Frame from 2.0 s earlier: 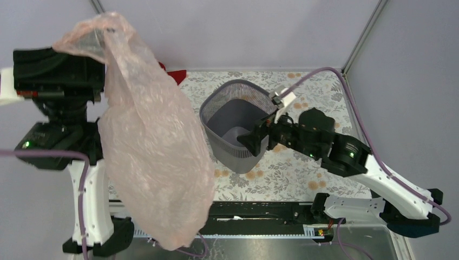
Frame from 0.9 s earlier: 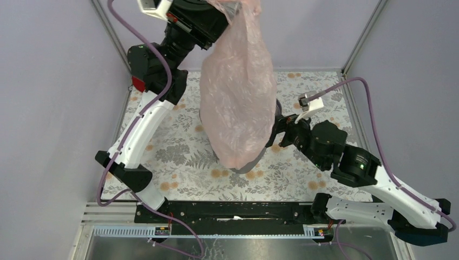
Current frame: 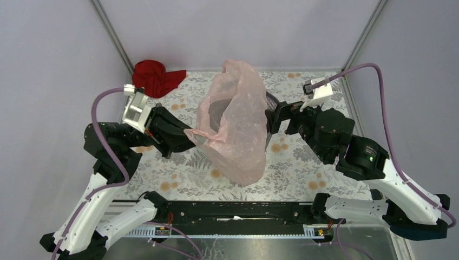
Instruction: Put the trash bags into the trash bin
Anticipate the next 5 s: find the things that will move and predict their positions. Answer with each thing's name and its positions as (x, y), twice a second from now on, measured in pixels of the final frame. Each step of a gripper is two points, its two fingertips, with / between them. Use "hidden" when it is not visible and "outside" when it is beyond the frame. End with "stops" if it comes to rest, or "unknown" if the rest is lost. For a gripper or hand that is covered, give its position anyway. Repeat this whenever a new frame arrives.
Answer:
pink plastic trash bag: (235, 126) (239, 128) (239, 130) (239, 128) (239, 125) (240, 129) (239, 132) (239, 128) (241, 108) (238, 96) (246, 94)
robot's left gripper: (211, 136)/(211, 136) (217, 151)/(217, 151) (217, 156)/(217, 156) (217, 156)/(217, 156) (217, 158)/(217, 158) (217, 167)/(217, 167) (217, 168)/(217, 168) (217, 164)/(217, 164) (198, 107)/(198, 107) (229, 35)/(229, 35) (241, 33)/(241, 33)
robot's right gripper: (266, 110)/(291, 103) (234, 78)/(260, 68) (224, 83)/(243, 72) (232, 73)/(232, 73) (243, 63)/(249, 59) (228, 77)/(245, 61) (222, 83)/(234, 66) (226, 79)/(226, 79) (271, 33)/(271, 33) (276, 65)/(276, 65) (308, 70)/(308, 70)

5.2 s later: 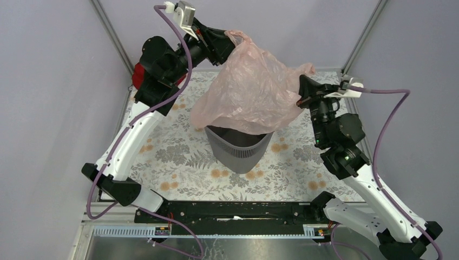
pink plastic trash bag: (251, 93) (241, 99) (241, 101) (248, 101) (257, 99) (253, 101) (251, 101) (256, 101) (255, 105) (246, 107) (244, 108)
robot's left gripper: (235, 32)/(242, 36) (179, 54)/(201, 57) (171, 109)/(189, 118) (206, 107)/(213, 113) (235, 90)/(238, 93) (213, 96)/(225, 105) (193, 106)/(210, 116) (229, 113)/(233, 114) (236, 121)/(241, 123) (205, 95)/(223, 106) (221, 70)/(241, 75)
robot's right gripper: (303, 75)/(303, 75) (300, 78)/(300, 78) (300, 77)/(300, 77) (298, 76)/(298, 76) (300, 78)/(300, 78) (294, 82)/(294, 82) (295, 83)/(295, 83) (290, 85)/(290, 85) (281, 88)/(281, 88) (275, 91)/(275, 91) (264, 96)/(264, 96)

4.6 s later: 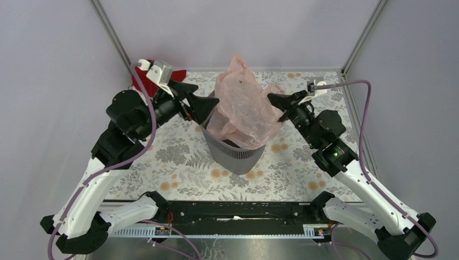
robot's left gripper: (200, 86)/(220, 98) (226, 72)/(247, 77) (221, 86)/(222, 86) (216, 109)/(216, 109) (222, 82)/(222, 82) (219, 85)/(219, 85) (222, 86)/(222, 86) (219, 88)/(219, 88) (218, 95)/(218, 95) (220, 100)/(220, 100) (222, 102)/(222, 102)
robot's right gripper: (270, 93)/(270, 93) (265, 95)/(265, 95) (262, 86)/(262, 86) (254, 96)/(254, 96) (257, 82)/(278, 77) (271, 116)/(289, 101) (236, 125)/(240, 122) (228, 124)/(244, 117) (263, 100)/(286, 94) (287, 83)/(299, 93) (279, 80)/(281, 90)

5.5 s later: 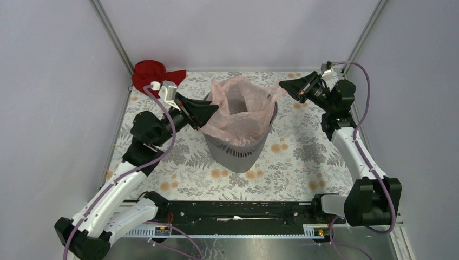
robot's left gripper: (214, 101)/(218, 104) (193, 104)/(204, 103) (225, 107)/(235, 106) (217, 92)/(228, 90) (219, 94)/(233, 89) (210, 96)/(221, 91) (206, 97)/(208, 96) (256, 97)/(256, 97) (225, 112)/(225, 112) (208, 117)/(208, 117) (185, 131)/(185, 131)
robot's right gripper: (280, 82)/(280, 82) (283, 82)/(283, 82) (283, 86)/(283, 86) (285, 88)/(285, 88) (287, 85)/(287, 85) (300, 78)/(300, 78) (298, 84)/(298, 84) (303, 88)/(303, 88) (290, 94)/(290, 94) (294, 106)/(294, 106) (301, 122)/(301, 122)

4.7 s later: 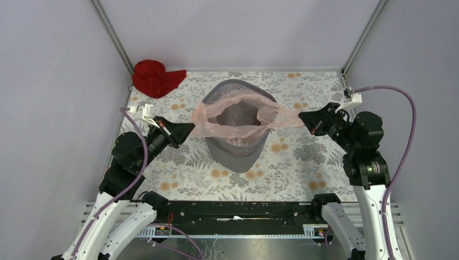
pink plastic trash bag: (242, 119) (239, 121) (239, 120) (240, 119) (241, 118) (240, 118) (240, 118) (238, 120) (237, 122) stops
robot's left gripper: (194, 123)/(194, 123) (183, 131)/(183, 131) (184, 127)/(184, 127) (194, 130)/(194, 130) (195, 130)/(195, 130) (191, 130)/(191, 130) (178, 125)/(178, 125) (181, 137)/(181, 137) (187, 138)/(187, 138) (185, 138)/(190, 137) (166, 129)/(184, 127)
robot's right gripper: (300, 113)/(300, 113) (301, 126)/(301, 126) (294, 123)/(306, 124) (282, 120)/(288, 126) (273, 127)/(273, 127) (274, 132)/(274, 132) (283, 140)/(283, 140) (277, 142)/(284, 142) (270, 139)/(272, 139) (272, 140)/(282, 138) (273, 124)/(283, 116)

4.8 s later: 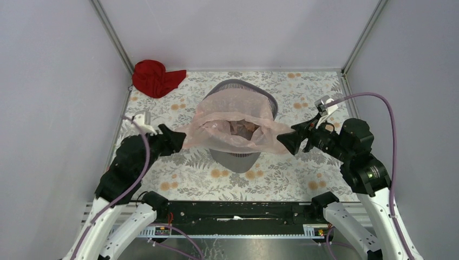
pink plastic trash bag: (235, 124) (234, 124) (233, 123) (237, 123) (237, 123) (236, 123) (236, 122) (237, 120) (237, 118) (233, 114) (233, 113)
robot's left gripper: (173, 135)/(185, 133) (180, 121)/(200, 119) (184, 120)/(204, 120) (178, 116)/(199, 120) (179, 119)/(192, 121) (183, 113)/(185, 113) (190, 107)/(191, 107) (191, 102)/(191, 102) (193, 103)/(193, 103) (191, 105)/(191, 105) (191, 112)/(191, 112)
robot's right gripper: (277, 135)/(290, 126) (254, 121)/(263, 111) (251, 106)/(259, 100) (260, 102)/(277, 96) (277, 117)/(295, 109) (276, 117)/(284, 114) (281, 105)/(282, 105) (283, 90)/(285, 90) (271, 95)/(272, 95) (273, 96)/(273, 96) (267, 93)/(267, 93)

